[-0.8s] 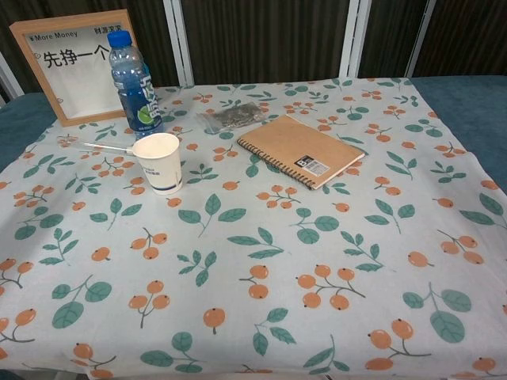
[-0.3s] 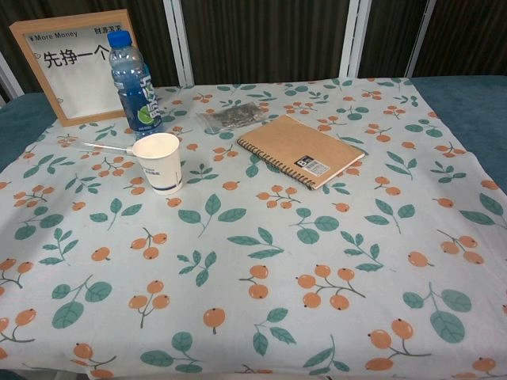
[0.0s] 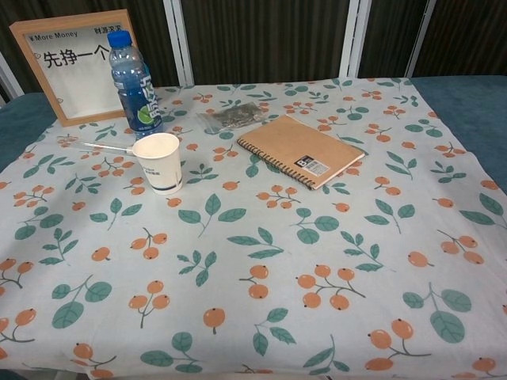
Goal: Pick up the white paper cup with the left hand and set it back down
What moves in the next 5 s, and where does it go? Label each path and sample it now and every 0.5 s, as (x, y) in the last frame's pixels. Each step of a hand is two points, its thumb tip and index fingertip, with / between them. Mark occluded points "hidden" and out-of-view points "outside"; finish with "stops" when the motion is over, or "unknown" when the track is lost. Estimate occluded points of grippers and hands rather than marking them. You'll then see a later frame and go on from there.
white paper cup: (160, 163) (160, 163) (160, 163) (160, 163) (160, 163) (161, 164) (165, 163) (162, 157) (151, 165) (146, 181) (148, 179)
five-fingered robot hand: outside (82, 150)/(135, 75) (145, 158)/(200, 102) (154, 162)/(207, 121) (148, 166)/(197, 132) (148, 168)/(188, 142) (155, 163)/(183, 142) (148, 159)/(168, 133) (135, 170)/(149, 142) (127, 195)/(142, 151) (119, 188)/(147, 130)

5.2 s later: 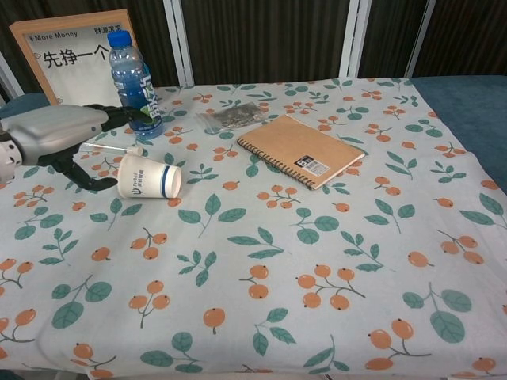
white paper cup: (148, 177) (148, 177) (148, 177) (147, 177) (146, 176) (147, 172) (162, 152) (158, 148) (150, 171) (149, 183) (149, 183)
five-fingered robot hand: (116, 181)/(151, 120) (123, 179)/(171, 131) (149, 184)/(192, 139) (155, 191)/(192, 152) (156, 192)/(186, 163) (159, 186)/(182, 163) (174, 158)/(192, 133) (161, 142)/(172, 116) (147, 165)/(156, 136) (137, 166)/(144, 111) (103, 139)/(118, 67)

